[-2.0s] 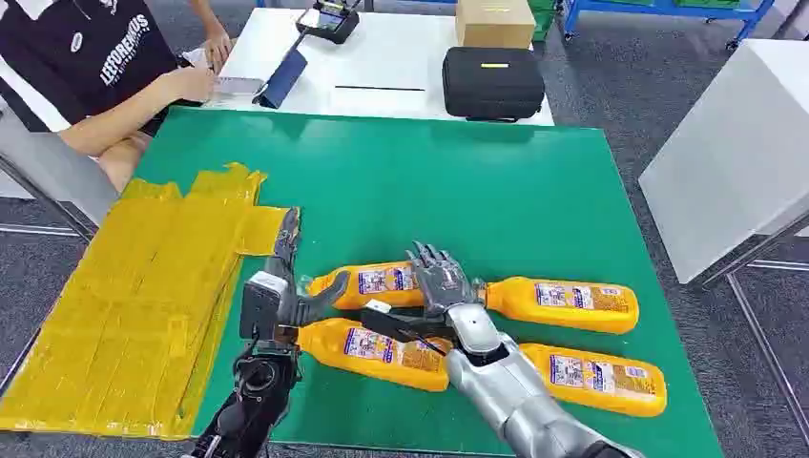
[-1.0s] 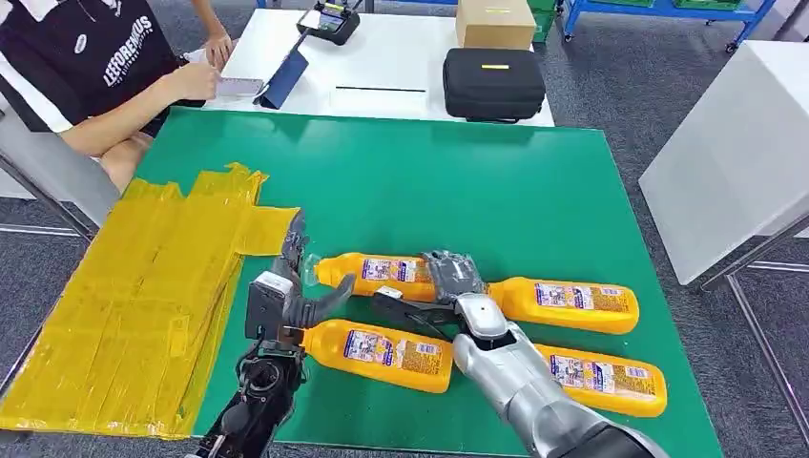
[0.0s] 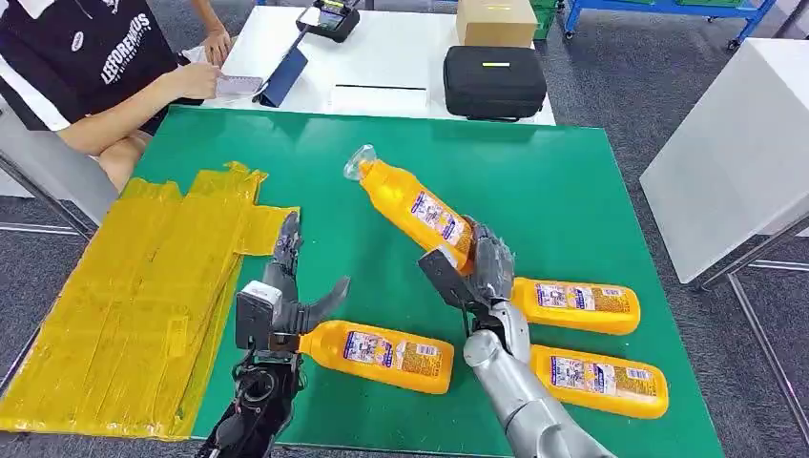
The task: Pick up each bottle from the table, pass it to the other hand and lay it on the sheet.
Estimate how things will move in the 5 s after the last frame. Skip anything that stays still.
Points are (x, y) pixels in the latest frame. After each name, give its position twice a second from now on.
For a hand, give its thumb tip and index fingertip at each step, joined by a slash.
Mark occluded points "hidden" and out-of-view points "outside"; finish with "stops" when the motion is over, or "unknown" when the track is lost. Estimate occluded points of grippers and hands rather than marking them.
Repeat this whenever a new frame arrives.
orange detergent bottle: (420, 213) (389, 212) (362, 216) (336, 225) (317, 226) (313, 226) (270, 203) (251, 184) (237, 201) (236, 207) (246, 191)
left robot hand: (348, 278)/(296, 214) (365, 263)/(330, 210) (368, 252)/(342, 199) (363, 243)/(339, 183) (354, 237)/(344, 197) (351, 234)/(337, 196) (313, 211)/(277, 162) (270, 195)/(258, 146) (249, 213)/(254, 172) (244, 234)/(250, 196) (240, 245)/(244, 205)
right robot hand: (442, 259)/(468, 219) (417, 259)/(440, 216) (396, 266)/(415, 217) (377, 278)/(393, 221) (360, 281)/(375, 221) (358, 281)/(372, 219) (356, 284)/(399, 206) (375, 285)/(439, 198) (383, 281)/(453, 190) (372, 288)/(429, 195) (356, 304)/(391, 211)

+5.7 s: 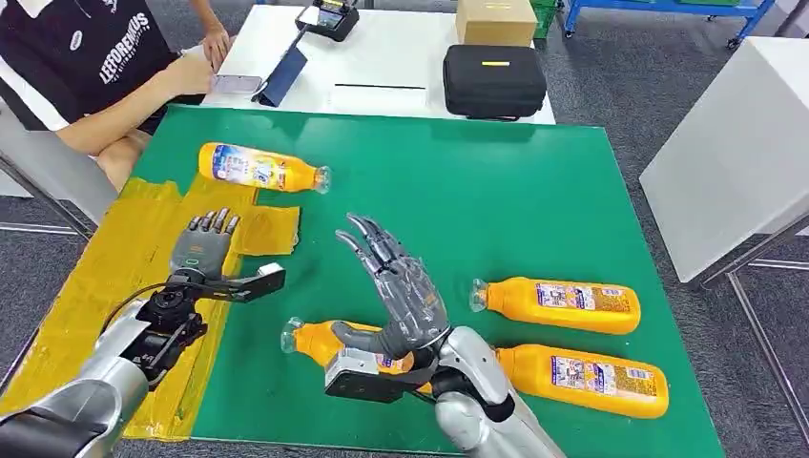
orange detergent bottle: (260, 168) (275, 143) (280, 133) (279, 134) (246, 94) (240, 86) (242, 88) (241, 87) stops
orange detergent bottle: (373, 354) (373, 354) (373, 354) (373, 350) (371, 342) (376, 329) (384, 315) (402, 283) (423, 245) (420, 227) (371, 234)
left robot hand: (235, 259)/(236, 218) (241, 214)/(222, 149) (251, 192)/(229, 113) (251, 188)/(223, 117) (254, 197)/(225, 128) (259, 203)/(232, 134) (264, 208)/(239, 139) (291, 223)/(270, 150) (323, 242)/(308, 162) (347, 254)/(339, 170) (358, 255)/(351, 171)
right robot hand: (334, 326)/(338, 233) (354, 365)/(330, 286) (374, 399)/(343, 326) (397, 398)/(367, 331) (402, 377)/(382, 306) (406, 365)/(393, 297) (411, 356)/(404, 293) (419, 331)/(427, 271) (428, 302)/(454, 244) (419, 288)/(454, 229) (378, 296)/(407, 232)
human hand on the left: (202, 59)/(212, 73) (207, 67)/(223, 78) (226, 121)/(246, 102) (238, 140)/(243, 106) (224, 107)/(252, 116) (223, 101)/(249, 125) (228, 104)/(242, 131) (223, 94)/(235, 118) (216, 81)/(229, 99) (212, 73)/(226, 88) (211, 72)/(225, 87)

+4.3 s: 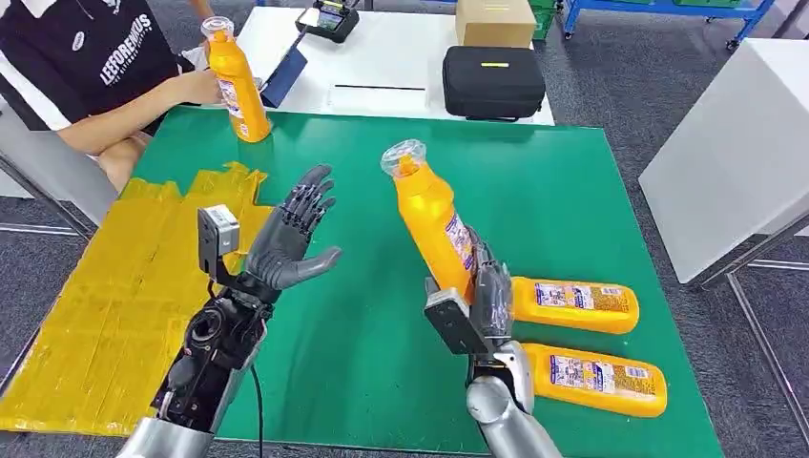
orange detergent bottle: (434, 225) (394, 230) (345, 237) (335, 238) (325, 236) (287, 215) (235, 202) (222, 223) (226, 250) (226, 273) (228, 268)
left robot hand: (340, 252)/(329, 168) (353, 255)/(345, 171) (363, 256)/(357, 172) (358, 251)/(352, 175) (346, 243)/(338, 193) (314, 215)/(290, 168) (266, 233)/(262, 162) (257, 235)/(259, 181) (261, 260)/(268, 216) (262, 281)/(270, 245) (259, 285)/(264, 247)
right robot hand: (432, 286)/(468, 230) (397, 292)/(429, 231) (357, 301)/(381, 233) (347, 300)/(372, 233) (342, 301)/(368, 234) (338, 308)/(376, 228) (356, 294)/(412, 210) (377, 276)/(453, 193) (391, 270)/(475, 188) (395, 269)/(481, 188) (391, 271)/(472, 189)
human hand on the left: (212, 73)/(226, 89) (212, 72)/(226, 88) (211, 71)/(225, 86) (211, 71)/(225, 86) (209, 68)/(223, 82) (203, 58)/(219, 75) stops

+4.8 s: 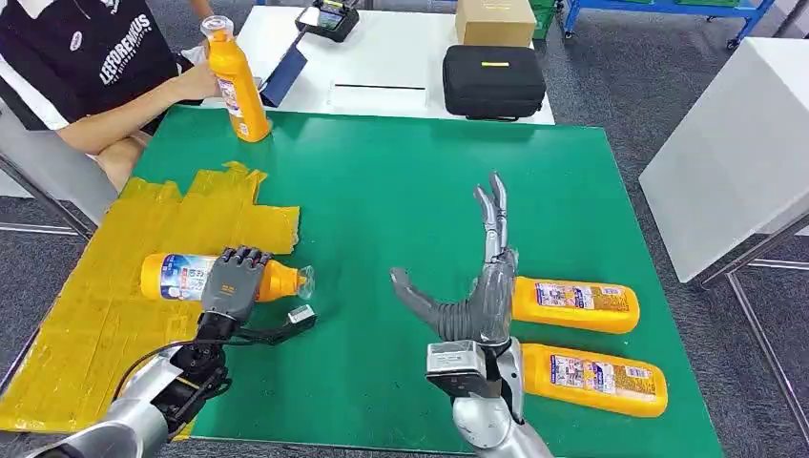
orange detergent bottle: (224, 278) (235, 248) (235, 254) (237, 225) (224, 173) (201, 105) (202, 104) (202, 104) (202, 104) (206, 108) (209, 109)
orange detergent bottle: (559, 304) (559, 304) (559, 304) (559, 304) (559, 304) (559, 304) (559, 304) (559, 304) (552, 287) (544, 278) (541, 273)
left robot hand: (260, 288)/(268, 254) (255, 278)/(257, 232) (278, 268)/(281, 209) (274, 262)/(282, 187) (286, 268)/(286, 179) (310, 282)/(293, 180) (320, 268)/(296, 170) (322, 268)/(300, 168) (332, 266)/(310, 170) (338, 262)/(317, 165) (338, 260)/(318, 164)
right robot hand: (392, 271)/(477, 190) (388, 271)/(463, 187) (404, 275)/(473, 196) (432, 285)/(473, 207) (480, 297)/(504, 221) (540, 310)/(556, 237) (569, 344)/(578, 272) (580, 340)/(590, 277) (573, 318)/(584, 252) (564, 302)/(568, 248) (560, 295)/(564, 249)
human hand on the left: (207, 65)/(222, 81) (202, 58)/(210, 71) (164, 172)/(181, 163) (200, 178)/(204, 206) (208, 156)/(217, 190) (196, 115)/(224, 137) (181, 109)/(217, 134) (186, 114)/(222, 138) (185, 115)/(221, 140) (191, 118)/(227, 144) (192, 119)/(219, 150)

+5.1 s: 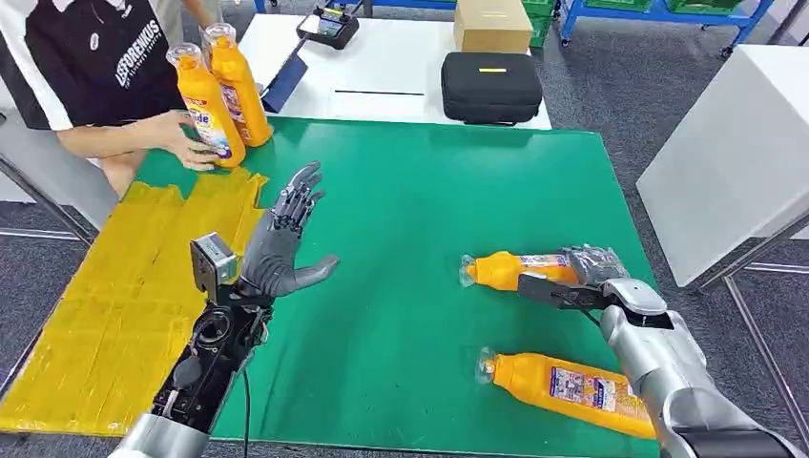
orange detergent bottle: (541, 272) (502, 239) (498, 218) (443, 219) (393, 220) (354, 228) (327, 233) (317, 234) (304, 217) (291, 201) (260, 225)
left robot hand: (338, 259)/(317, 164) (331, 278)/(306, 185) (346, 281)/(329, 191) (368, 277)/(349, 190) (384, 271)/(360, 200) (376, 268)/(356, 186) (367, 266)/(354, 187) (356, 263)/(353, 210) (342, 244)/(320, 192) (328, 225)/(287, 174) (292, 243)/(264, 197)
right robot hand: (560, 294)/(564, 249) (521, 271)/(532, 224) (498, 259)/(528, 209) (433, 258)/(475, 212) (380, 259)/(429, 215) (365, 274)/(390, 221) (353, 283)/(363, 225) (346, 283)/(355, 229) (332, 297)/(352, 228) (318, 311)/(348, 228) (375, 297)/(435, 217)
human hand on the left: (192, 119)/(216, 151) (200, 5)/(211, 13) (191, 3)/(204, 13) (194, 17)/(206, 28) (191, 81)/(205, 94) (192, 85)/(205, 98) (193, 89)/(205, 101) stops

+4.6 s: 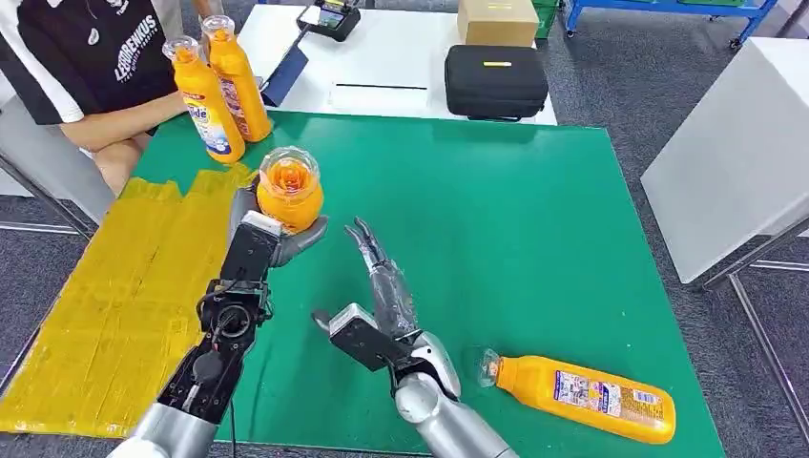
orange detergent bottle: (288, 197) (253, 232) (217, 268) (215, 269) (220, 263) (226, 257) stops
left robot hand: (325, 221)/(281, 171) (284, 248)/(260, 204) (243, 275)/(239, 236) (245, 275)/(239, 231) (257, 268)/(244, 217) (269, 261)/(249, 203) (270, 244)/(226, 186) (272, 238)/(212, 177) (275, 238)/(213, 174) (277, 237)/(215, 176) (279, 235)/(219, 173)
right robot hand: (315, 314)/(348, 228) (391, 293)/(457, 214) (466, 271)/(566, 201) (482, 298)/(563, 226) (483, 336)/(532, 261) (484, 374)/(502, 295) (529, 403)/(535, 317) (572, 418)/(573, 331) (584, 428)/(585, 345) (583, 433)/(585, 355) (584, 429)/(590, 362)

